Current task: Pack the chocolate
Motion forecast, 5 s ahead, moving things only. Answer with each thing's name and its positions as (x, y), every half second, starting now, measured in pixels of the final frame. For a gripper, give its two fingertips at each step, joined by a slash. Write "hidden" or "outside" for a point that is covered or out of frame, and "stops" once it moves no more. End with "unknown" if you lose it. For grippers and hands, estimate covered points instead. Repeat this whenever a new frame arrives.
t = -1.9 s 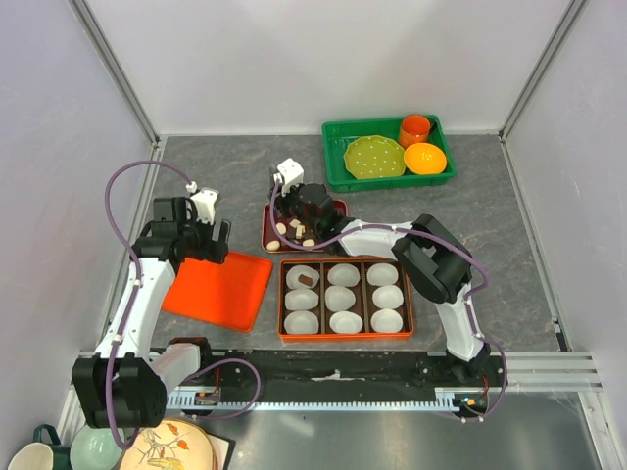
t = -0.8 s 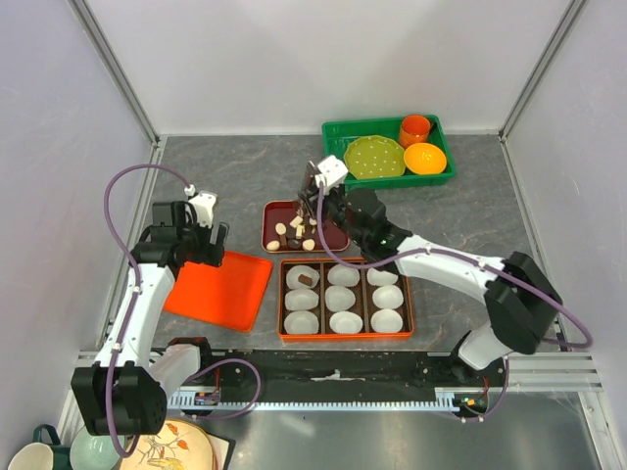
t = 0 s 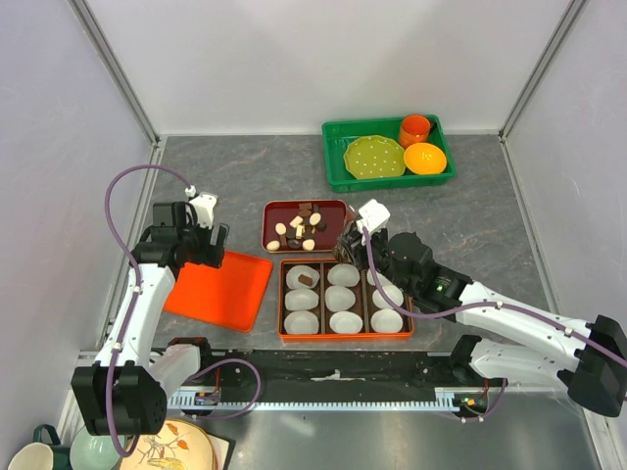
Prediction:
brown rectangular chocolate: (341, 253) (343, 264) (342, 274) stops
white oval chocolate: (280, 228) (280, 228) (280, 228) (280, 228) (280, 228) (280, 228) (281, 229) (283, 228) (290, 223) (300, 250) (324, 256)
small metal tongs: (346, 237) (347, 245) (345, 250) (321, 223) (287, 193) (268, 196) (271, 200) (275, 202) (287, 198) (297, 228) (324, 233)
robot's right gripper: (339, 237)/(345, 232) (340, 246)/(347, 241) (338, 251)/(349, 242) (317, 216)/(326, 209) (277, 196)/(288, 187) (263, 200)/(275, 190) (268, 206)/(280, 196) (271, 205)/(278, 200) (273, 185)/(279, 179) (294, 231)/(300, 224) (312, 242)/(319, 236)

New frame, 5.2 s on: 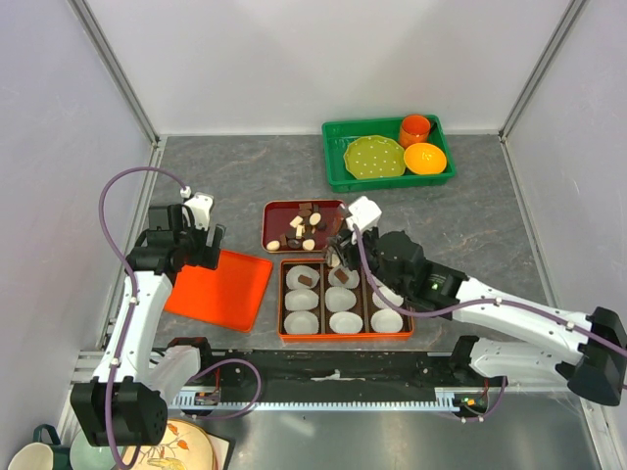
white oval chocolate: (335, 259) (376, 269) (379, 274) (379, 285) (378, 284) (378, 284) (378, 284) (378, 284) (378, 284) (378, 284) hidden
dark round chocolate: (321, 226) (321, 226) (321, 226) (321, 226) (321, 226) (321, 226) (321, 226) (321, 226) (322, 225) (315, 215) (306, 277)
small metal tongs: (336, 235) (378, 240) (382, 243) (374, 229) (347, 202) (319, 198) (316, 198) (320, 201) (324, 200) (328, 189) (312, 254)
robot's right gripper: (329, 237)/(337, 231) (371, 239)/(380, 235) (377, 240)/(387, 237) (374, 240)/(389, 235) (336, 204)/(347, 199) (313, 193)/(324, 188) (310, 195)/(323, 189) (314, 200)/(327, 195) (320, 203)/(328, 200) (319, 191)/(327, 187) (301, 261)/(307, 255)

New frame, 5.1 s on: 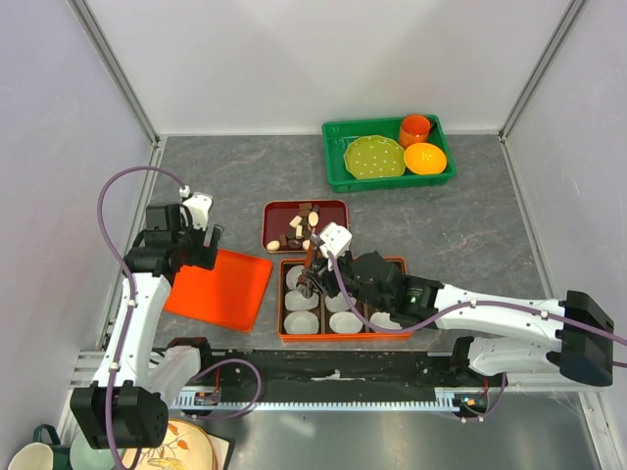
dark round chocolate: (305, 288) (303, 294) (304, 302) stops
small metal tongs: (309, 266) (307, 270) (305, 273) (302, 233) (298, 199) (304, 193) (312, 190) (322, 195) (328, 198) (330, 197) (355, 215)
robot's right gripper: (304, 269)/(310, 262) (301, 274)/(307, 268) (297, 279)/(308, 266) (292, 241)/(300, 234) (292, 196)/(298, 192) (304, 189)/(319, 182) (306, 187)/(319, 181) (316, 198)/(329, 193) (321, 204)/(334, 198) (324, 202)/(330, 200) (347, 196)/(353, 194)

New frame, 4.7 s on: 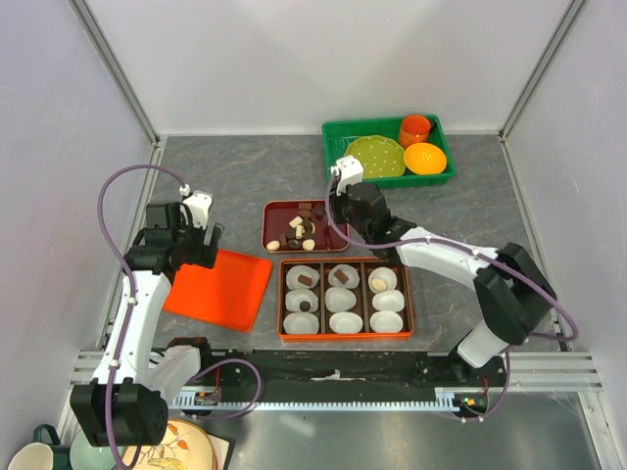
white oval chocolate: hidden (377, 271) (388, 286) (393, 296) (386, 298) stops
small metal tongs: (333, 196) (368, 227) (394, 255) (400, 266) (397, 267) (381, 234) (328, 216) (302, 207) (300, 200) (302, 200) (307, 200)
robot's right gripper: (328, 199)/(334, 197) (358, 216)/(365, 213) (394, 264)/(401, 262) (396, 268)/(403, 266) (390, 267)/(403, 265) (383, 234)/(389, 233) (322, 207)/(327, 205) (301, 196)/(309, 192) (298, 197)/(311, 192) (304, 198)/(315, 194) (307, 200)/(314, 198)

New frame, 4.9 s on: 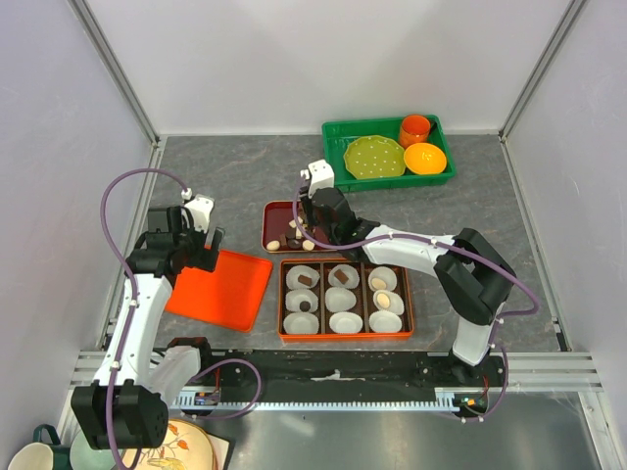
dark square chocolate: hidden (315, 215) (309, 281) (305, 322) (303, 325) stops
small metal tongs: (305, 201) (318, 198) (312, 262) (306, 302) (302, 301) (301, 270) (304, 215) (308, 185) (314, 183) (314, 183) (326, 189)
robot's right gripper: (306, 200)/(314, 197) (314, 197)/(321, 193) (305, 264)/(310, 258) (304, 311)/(308, 304) (296, 307)/(301, 299) (294, 299)/(303, 287) (292, 212)/(297, 208) (308, 191)/(318, 186) (314, 186)/(326, 181) (312, 184)/(322, 180) (324, 186)/(331, 183)

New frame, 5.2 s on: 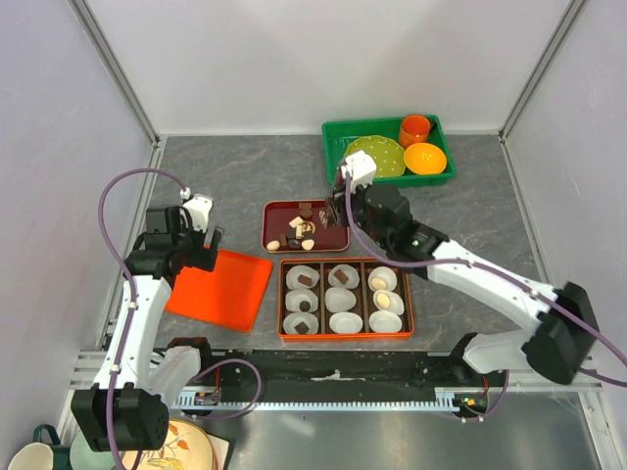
dark oval chocolate: (328, 216) (339, 273) (343, 291) (345, 300) stops
small metal tongs: (335, 194) (342, 246) (344, 263) (342, 265) (329, 230) (305, 197) (304, 198) (303, 199) (307, 201) (313, 203) (313, 204)
robot's right gripper: (328, 197)/(335, 193) (336, 259)/(342, 254) (338, 268)/(344, 263) (333, 270)/(345, 261) (317, 224)/(321, 221) (307, 199)/(312, 196) (300, 199)/(311, 194) (298, 202)/(310, 196) (303, 203)/(315, 197) (310, 207)/(321, 201) (305, 210)/(317, 204)

